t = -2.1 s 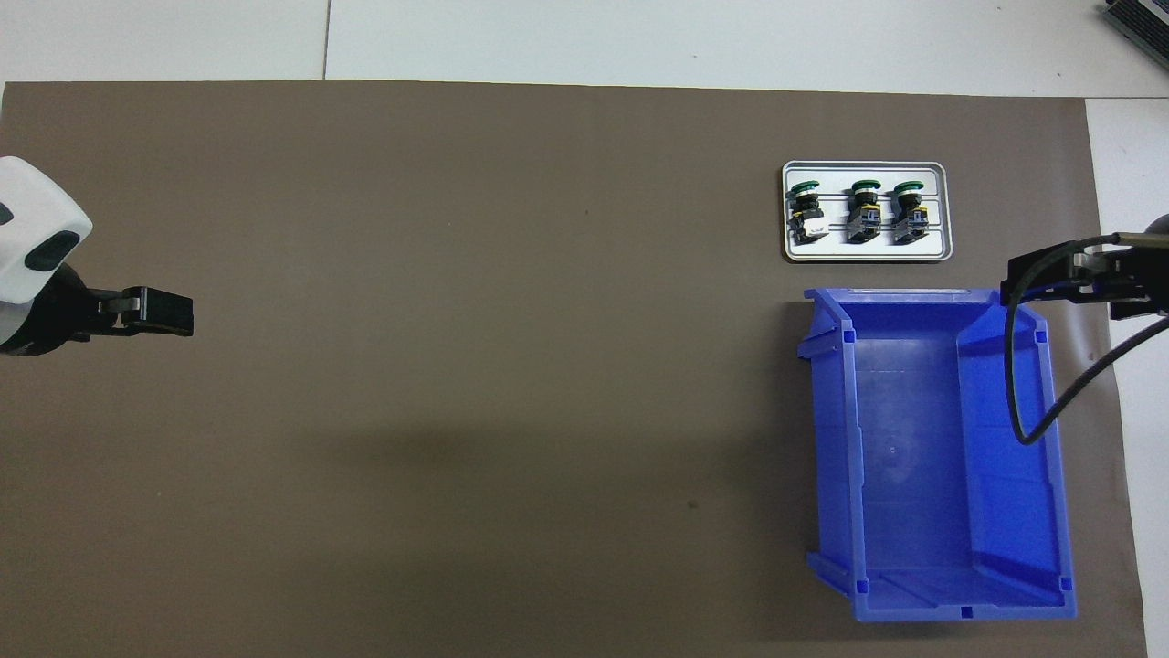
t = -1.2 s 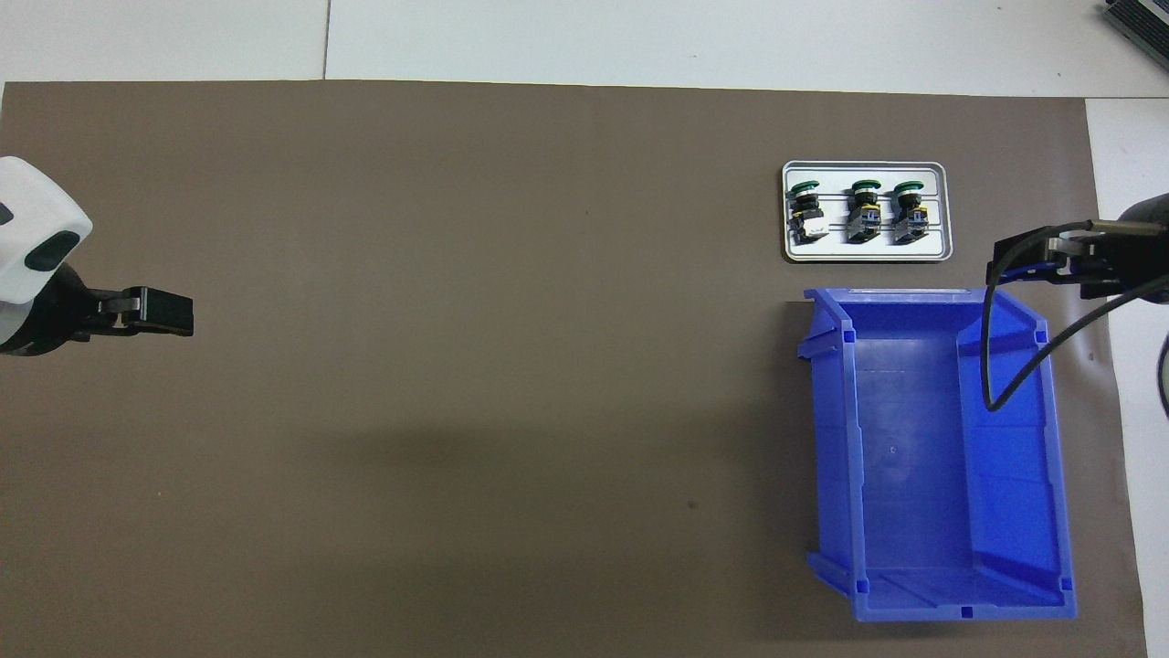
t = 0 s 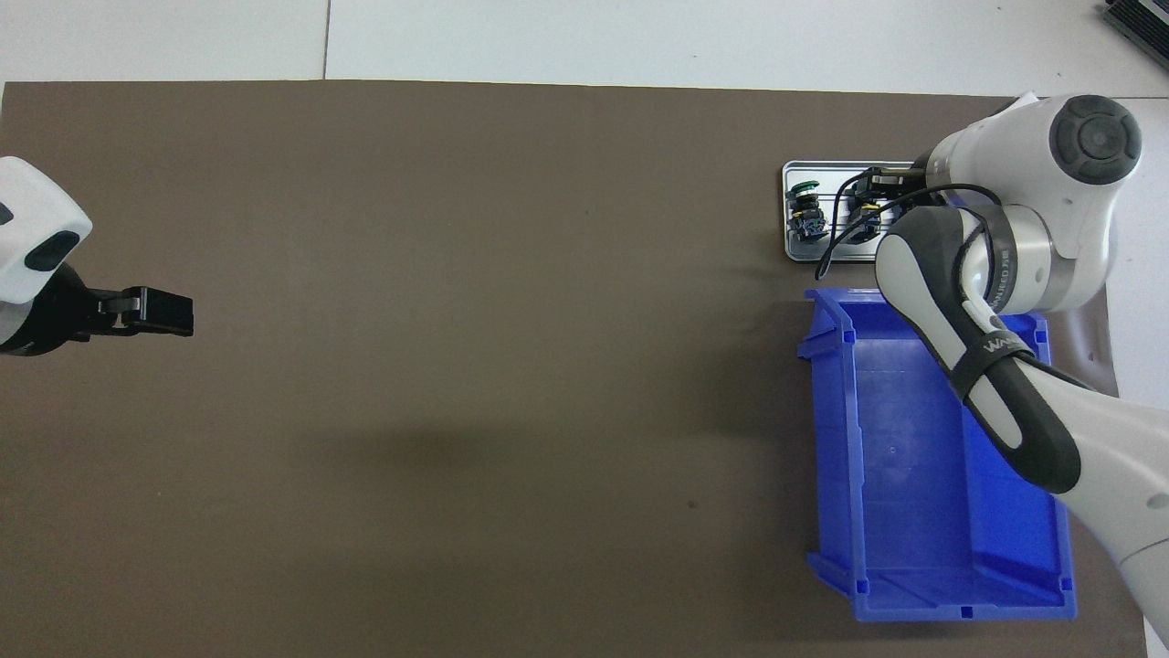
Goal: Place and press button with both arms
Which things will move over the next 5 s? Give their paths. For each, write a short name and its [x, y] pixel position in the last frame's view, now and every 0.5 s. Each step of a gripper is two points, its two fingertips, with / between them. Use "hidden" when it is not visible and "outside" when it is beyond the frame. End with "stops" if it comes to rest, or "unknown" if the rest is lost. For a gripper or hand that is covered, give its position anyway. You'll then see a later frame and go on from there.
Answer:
green push button: [864, 210] [864, 210] [864, 210] [884, 196] [899, 185] hidden hidden hidden hidden hidden [513, 345]
robot's left gripper: [181, 321]/[82, 327] [182, 321]/[82, 327] [174, 320]/[74, 328] [169, 320]/[70, 328] [170, 320]/[70, 328] [170, 320]/[70, 328] [152, 296]/[52, 306] [170, 292]/[74, 296] [174, 292]/[79, 291] [175, 297]/[81, 287] [210, 306]/[118, 281]
robot's right gripper: [915, 199]/[866, 194] [886, 201]/[842, 198] [877, 212]/[841, 209] [886, 201]/[863, 199] [823, 212]/[802, 201] [647, 269]/[633, 249] [564, 317]/[559, 293] [514, 347]/[514, 324] [505, 351]/[505, 328] [513, 363]/[513, 327] [629, 313]/[615, 240]

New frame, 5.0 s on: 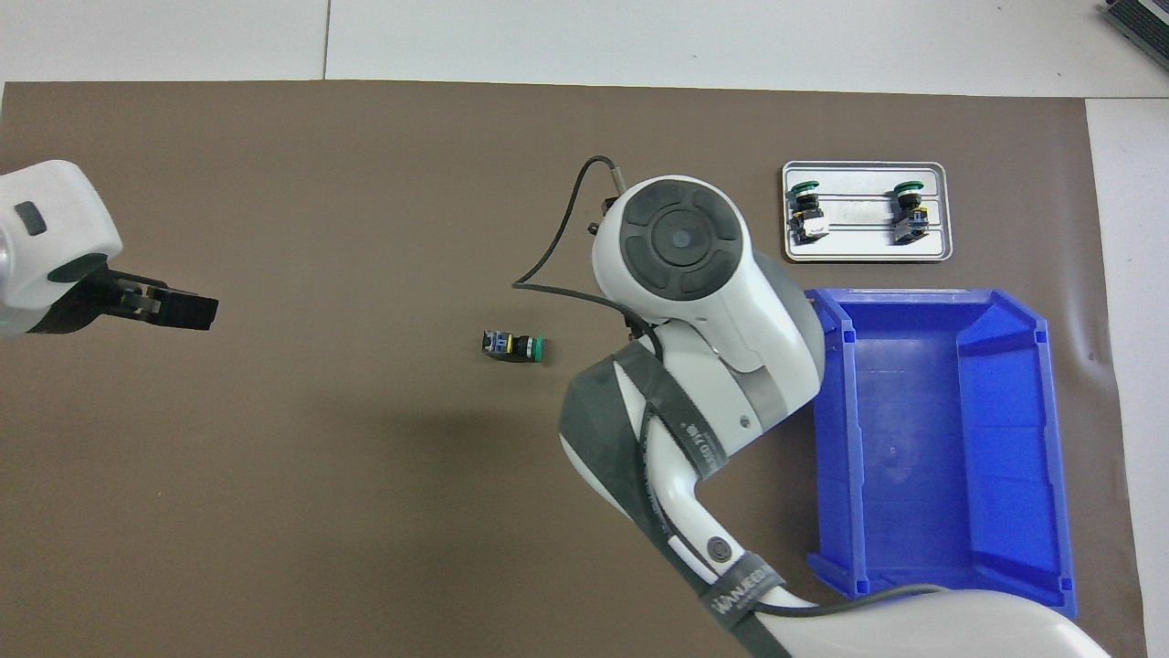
robot's left gripper: [202, 304]/[109, 281] [337, 314]/[253, 269] [450, 343]/[385, 284] [511, 352]/[466, 292] [529, 372]/[493, 314] [538, 378]/[510, 316] [542, 395]/[520, 335] stops
robot's right gripper: [614, 316]/[603, 245] [795, 315]/[747, 246] [949, 319]/[868, 275] [1050, 308]/[954, 288] [1096, 298]/[996, 289] stops

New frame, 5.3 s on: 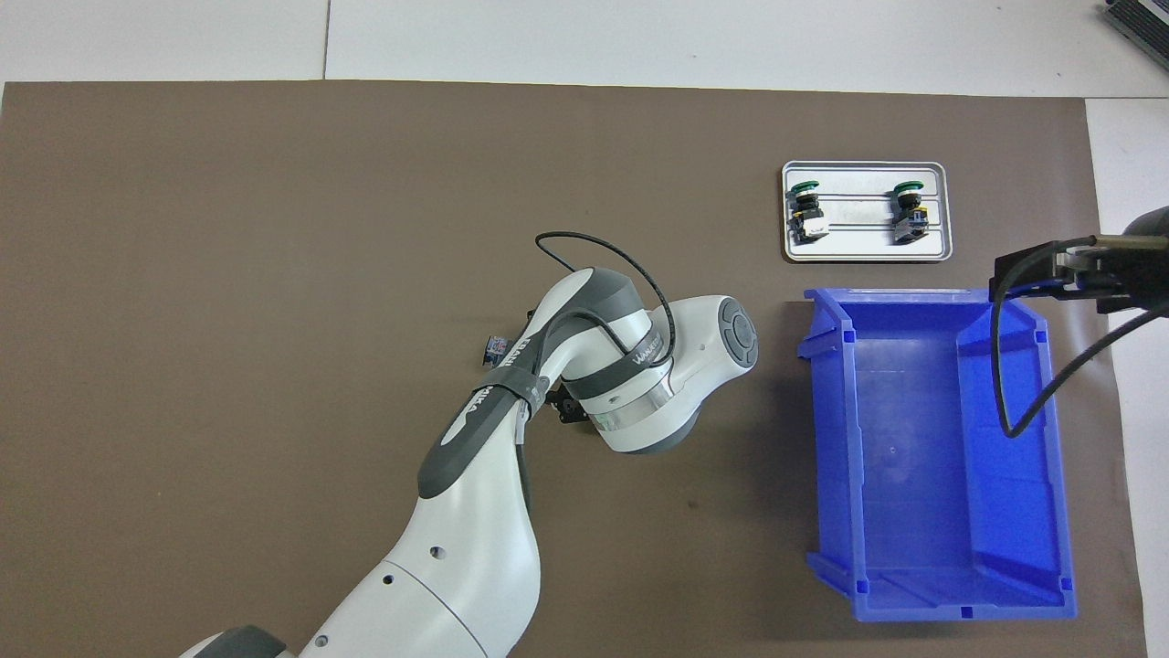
green push button: [513, 351] [523, 344] [513, 326] hidden hidden [444, 260] [348, 253] [322, 272] [338, 307] [363, 319] [403, 318]
robot's left gripper: [541, 390]/[527, 348] [532, 380]/[528, 367] [514, 364]/[511, 356] [508, 339]/[504, 332] [492, 298]/[486, 292] [449, 243]/[441, 241] [357, 245]/[352, 244] [337, 255]/[334, 256] [355, 288]/[354, 289] [369, 296]/[369, 298] [421, 291]/[421, 294]

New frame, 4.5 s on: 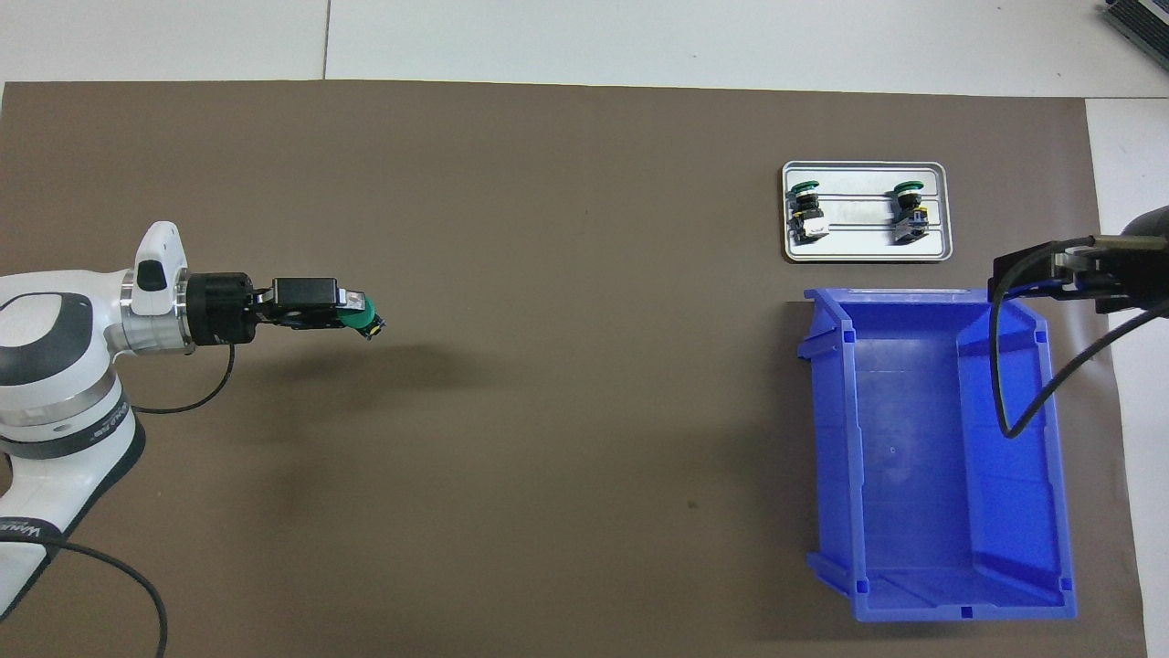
green push button: [363, 320] [404, 318] [453, 329] [489, 337] stops
robot's left gripper: [372, 296]/[372, 298] [422, 291]/[422, 294] [469, 310]/[469, 312] [502, 319]/[501, 320] [508, 329]/[507, 330] [511, 332]/[510, 333] [510, 331]/[510, 332] [508, 328]/[507, 330] [500, 324]/[499, 327] [482, 315]/[481, 320] [473, 306]/[473, 311]

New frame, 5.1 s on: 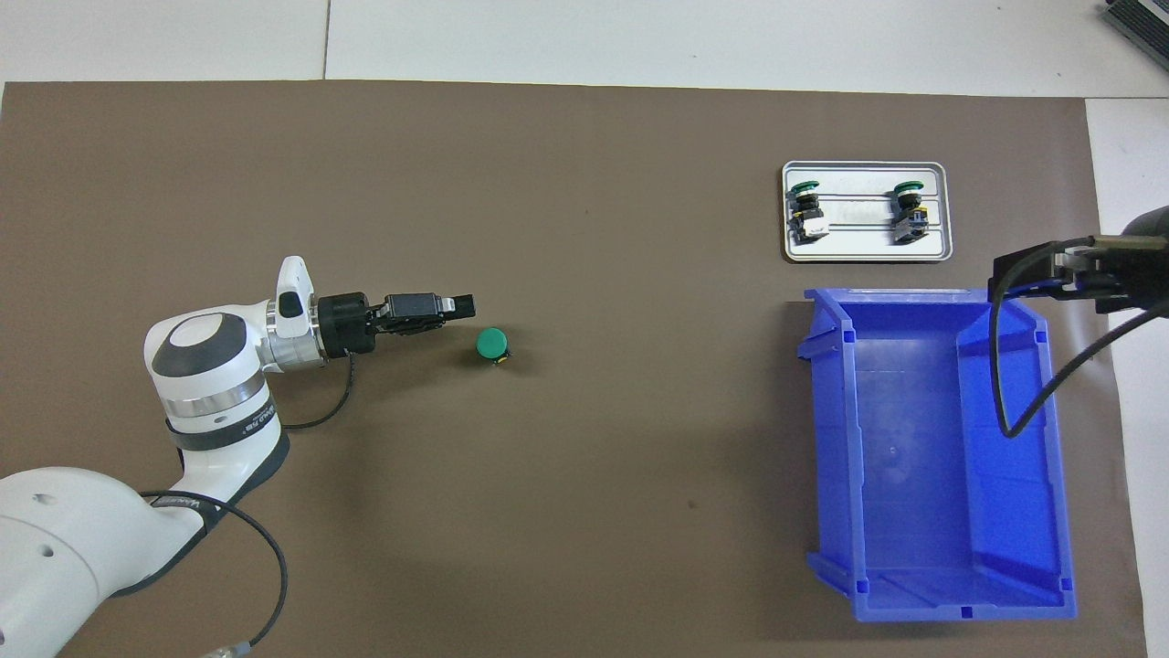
robot's left gripper: [471, 298]/[471, 302] [497, 227]/[496, 233] [580, 202]/[566, 211] [539, 198]/[518, 207] [407, 206]/[382, 213] [345, 229]/[314, 235] [244, 260]/[199, 263] [232, 274]/[135, 280] [207, 268]/[103, 280] [271, 269]/[177, 283] [397, 335]/[314, 342]

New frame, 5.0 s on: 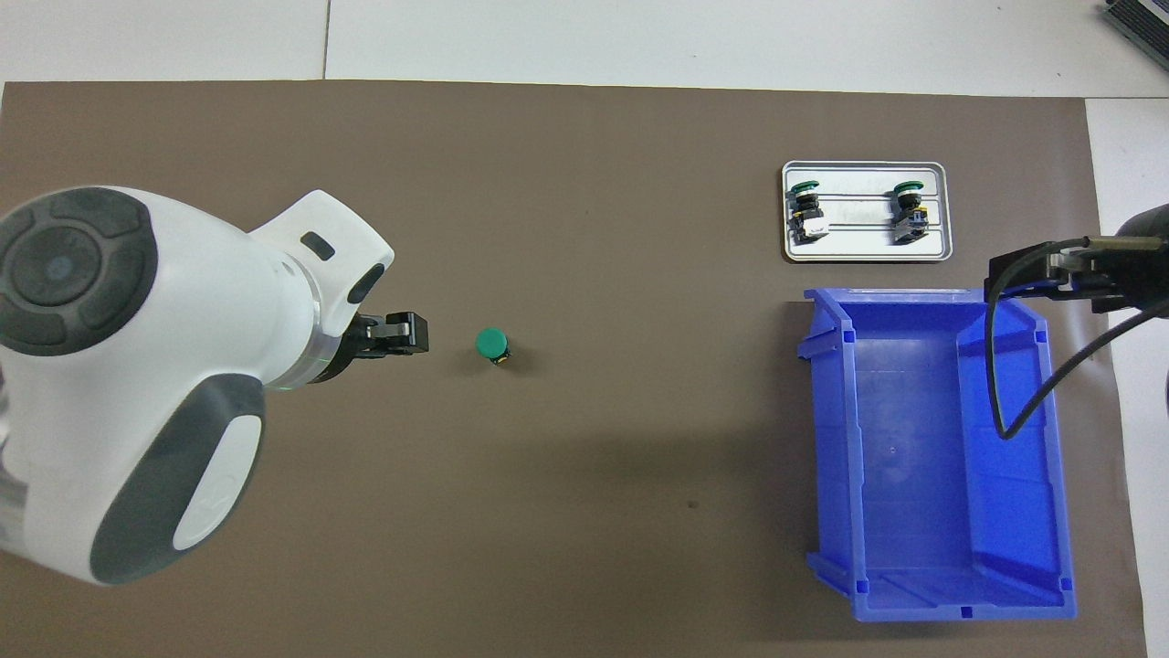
robot's left gripper: [401, 338]/[322, 345] [442, 321]/[411, 325] [455, 306]/[454, 306] [474, 310]/[473, 310] [486, 320]/[485, 320] [485, 327]/[484, 327] [486, 326]/[485, 326] [485, 325]/[484, 325] [483, 323]/[483, 323] [471, 302]/[470, 302] [414, 277]/[393, 279]
robot's right gripper: [1092, 301]/[992, 291] [1092, 301]/[992, 291] [1092, 301]/[992, 291] [1092, 301]/[992, 291] [1092, 301]/[992, 291] [1092, 301]/[992, 291] [1092, 301]/[992, 291] [1090, 301]/[991, 291] [1085, 298]/[985, 290] [1054, 296]/[954, 292] [980, 283]/[885, 284]

